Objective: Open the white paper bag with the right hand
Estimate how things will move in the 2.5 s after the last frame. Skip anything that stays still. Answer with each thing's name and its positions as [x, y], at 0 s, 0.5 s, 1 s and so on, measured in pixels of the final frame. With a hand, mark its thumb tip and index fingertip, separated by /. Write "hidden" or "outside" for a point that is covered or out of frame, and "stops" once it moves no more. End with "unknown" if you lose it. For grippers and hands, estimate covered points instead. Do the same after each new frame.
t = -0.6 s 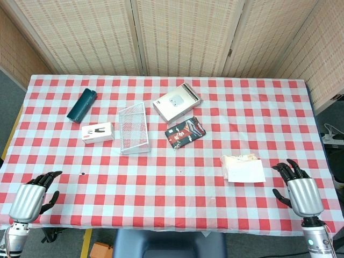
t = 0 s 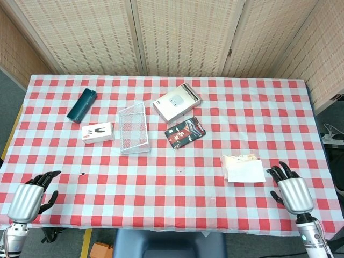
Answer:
white paper tissue: [246, 171] [246, 171] [246, 171] [245, 171] [243, 169] [245, 146]
right hand: [271, 191]/[267, 170] [261, 189]/[257, 173] [255, 183]/[254, 171] [259, 178]/[256, 170] [257, 175]/[255, 168] [259, 143]/[259, 136]

